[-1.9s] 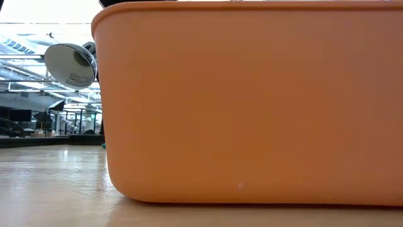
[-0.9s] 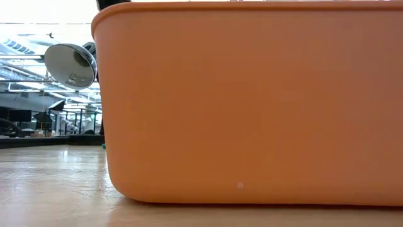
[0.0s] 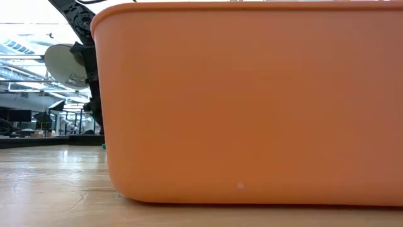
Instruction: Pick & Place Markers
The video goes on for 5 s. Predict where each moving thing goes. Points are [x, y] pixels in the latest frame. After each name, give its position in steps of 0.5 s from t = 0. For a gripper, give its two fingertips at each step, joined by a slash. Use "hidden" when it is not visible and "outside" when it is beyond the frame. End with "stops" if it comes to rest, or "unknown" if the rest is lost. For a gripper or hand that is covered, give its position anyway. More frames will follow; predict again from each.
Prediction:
robot's left gripper: [120, 138]/[126, 138] [121, 139]/[127, 139] [115, 147]/[121, 148] [117, 148]/[121, 149] [119, 148]/[120, 148] [126, 137]/[127, 137] [148, 95]/[149, 94] outside outside [222, 43]/[223, 38] [223, 55]/[224, 49]

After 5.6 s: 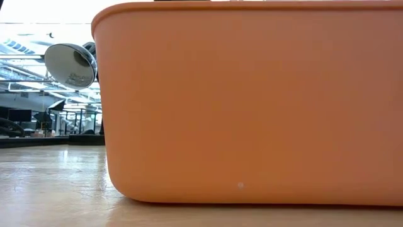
robot's left gripper: [206, 17]/outside [145, 28]/[148, 27] [147, 112]/[155, 110] [169, 128]/[177, 124] [162, 146]/[171, 144] [149, 151]/[158, 150] [150, 152]/[153, 152] [149, 123]/[150, 123] [154, 61]/[155, 59] outside outside

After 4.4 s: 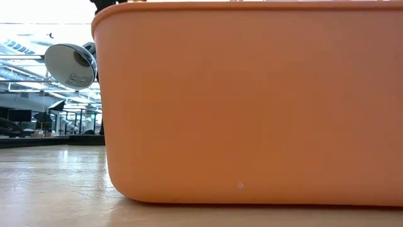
robot's left gripper: outside outside [220, 37]/[220, 33] [220, 40]/[220, 36] [221, 41]/[221, 35] [222, 43]/[221, 33] [225, 40]/[225, 28] [157, 22]/[156, 20] [120, 105]/[121, 107] [141, 127]/[142, 127] [138, 151]/[138, 152]

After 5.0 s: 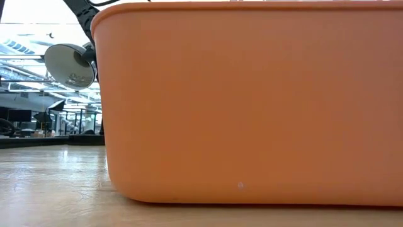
robot's left gripper: [138, 151]/[138, 152] [136, 154]/[135, 155] [125, 144]/[125, 145] [139, 73]/[138, 71] outside outside [252, 46]/[253, 44] [251, 45]/[252, 36] [158, 21]/[151, 15] [150, 73]/[149, 74] [145, 126]/[142, 128]

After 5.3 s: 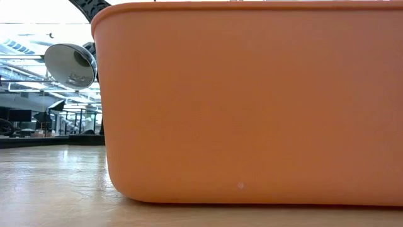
robot's left gripper: [162, 123]/[159, 125] [171, 135]/[167, 138] [167, 137]/[163, 138] [164, 138]/[160, 140] [162, 152]/[158, 153] [158, 153]/[158, 153] [149, 107]/[149, 107] outside outside [255, 23]/[257, 20] [263, 33]/[265, 28]

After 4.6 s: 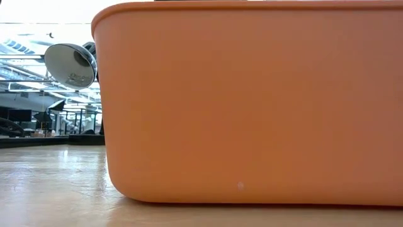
robot's left gripper: [264, 28]/[266, 24] [267, 26]/[270, 19] [280, 9]/outside outside [149, 81]/[152, 84] [144, 127]/[147, 128] [141, 136]/[143, 138] [146, 138]/[148, 140] [150, 150]/[153, 153] [150, 150]/[151, 151] [165, 91]/[166, 91]

